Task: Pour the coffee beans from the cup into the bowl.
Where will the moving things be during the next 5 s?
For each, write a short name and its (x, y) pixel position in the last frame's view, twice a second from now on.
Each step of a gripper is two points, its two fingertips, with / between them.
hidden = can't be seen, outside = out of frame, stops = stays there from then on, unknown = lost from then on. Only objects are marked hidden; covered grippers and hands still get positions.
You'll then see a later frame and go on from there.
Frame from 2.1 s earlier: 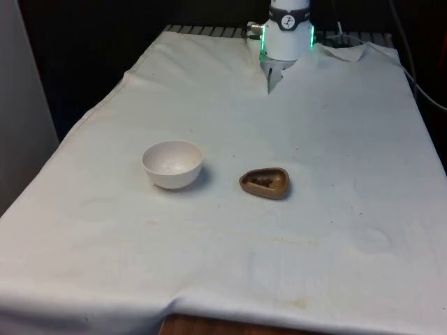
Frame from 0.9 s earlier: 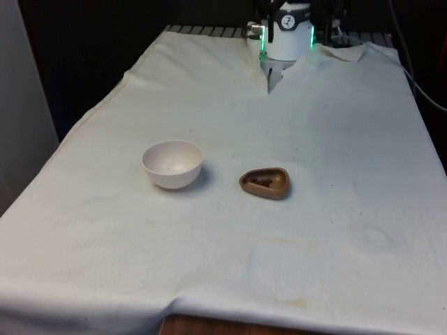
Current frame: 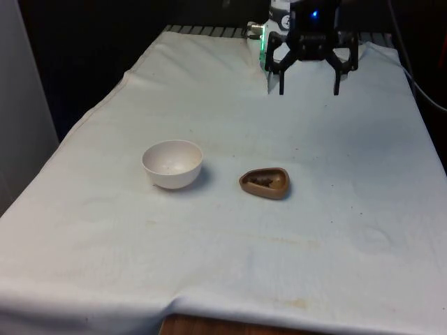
black robot gripper: (281, 94)/(336, 94) (286, 116)/(339, 117) (286, 149)/(339, 150) (282, 162)/(334, 165) (276, 170)/(327, 175) (269, 176)/(319, 181) (261, 181)/(310, 186) (260, 181)/(309, 184) (267, 183)/(302, 186) (279, 186)/(291, 188) (280, 185)/(290, 187)

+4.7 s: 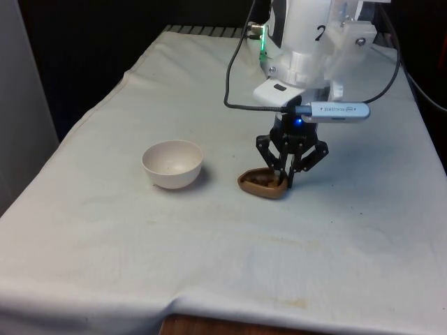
brown wooden cup: (264, 183) (264, 183) (263, 167) (261, 149) (242, 140) (218, 131) (200, 125) (185, 121) (180, 120) (176, 120) (173, 121)
dark coffee beans: (260, 181) (260, 181) (259, 165) (256, 148) (238, 139) (215, 128) (198, 123) (184, 119) (179, 119) hidden hidden
black robot gripper: (280, 186)/(289, 188) (280, 185)/(290, 187) (280, 167)/(289, 172) (278, 150)/(288, 154) (259, 141)/(269, 146) (235, 132)/(244, 137) (217, 126)/(227, 131) (202, 121)/(212, 125) (197, 119)/(207, 123) (191, 118)/(203, 121) (187, 116)/(199, 118)

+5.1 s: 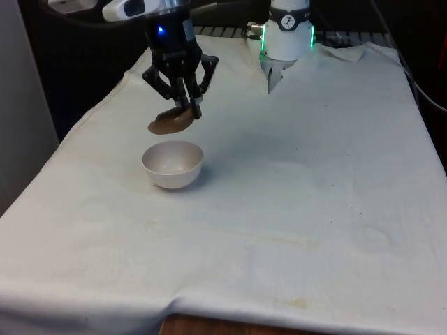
brown wooden cup: (172, 121) (169, 119) (174, 119) (178, 118) (181, 117) (181, 115) (182, 112) (181, 109) (180, 105) (177, 102) (178, 100)
black robot gripper: (186, 116)/(198, 118) (182, 113)/(193, 114) (186, 111)/(197, 111) (190, 109)/(200, 108) (192, 105)/(202, 104) (191, 101)/(201, 98) (191, 96)/(200, 93) (188, 92)/(197, 88) (186, 88)/(194, 83) (182, 82)/(190, 77) (182, 80)/(189, 75)

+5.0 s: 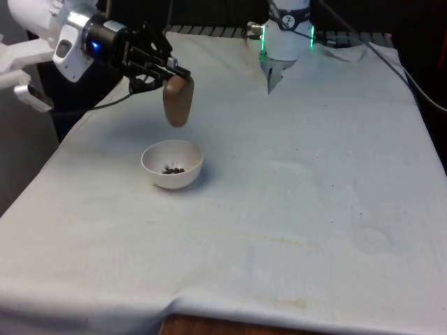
brown wooden cup: (178, 100) (180, 98) (175, 92) (172, 87) (172, 86) (174, 87) (177, 88) (180, 89) (180, 96) (180, 103) (179, 110)
black robot gripper: (182, 80)/(189, 75) (182, 77)/(190, 72) (176, 70)/(183, 65) (171, 65)/(178, 60) (170, 64)/(178, 58) (173, 65)/(181, 60) (177, 67)/(185, 61) (182, 69)/(190, 63) (183, 77)/(191, 71) (184, 84)/(193, 79) (184, 92)/(192, 86)

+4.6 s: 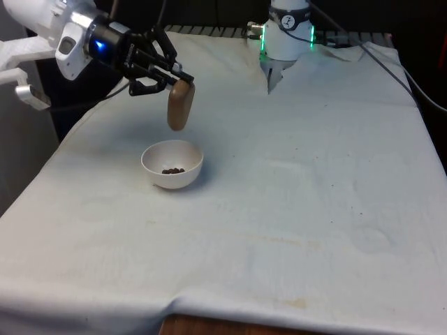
brown wooden cup: (180, 105) (179, 111) (177, 117) (177, 123) (178, 121) (178, 118) (175, 113) (172, 107) (168, 104) (165, 107) (161, 106)
black robot gripper: (184, 86)/(193, 80) (184, 93)/(192, 88) (183, 100)/(191, 95) (184, 107)/(193, 102) (185, 107)/(194, 102) (186, 104)/(195, 99) (183, 99)/(193, 95) (180, 94)/(191, 90) (177, 90)/(188, 87) (174, 94)/(185, 91) (170, 94)/(181, 91)

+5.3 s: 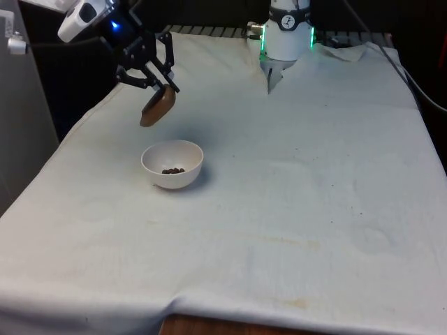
brown wooden cup: (158, 105) (156, 101) (156, 99) (160, 103) (165, 106) (168, 109) (172, 114) (178, 116) (187, 119) (200, 124) (210, 128)
black robot gripper: (167, 93)/(179, 91) (166, 89)/(177, 87) (165, 87)/(177, 86) (169, 91)/(181, 90) (174, 95)/(186, 94) (178, 100)/(189, 99) (183, 105)/(194, 105) (189, 109)/(200, 109) (200, 112)/(209, 112) (213, 118)/(221, 118) (223, 122)/(231, 122)

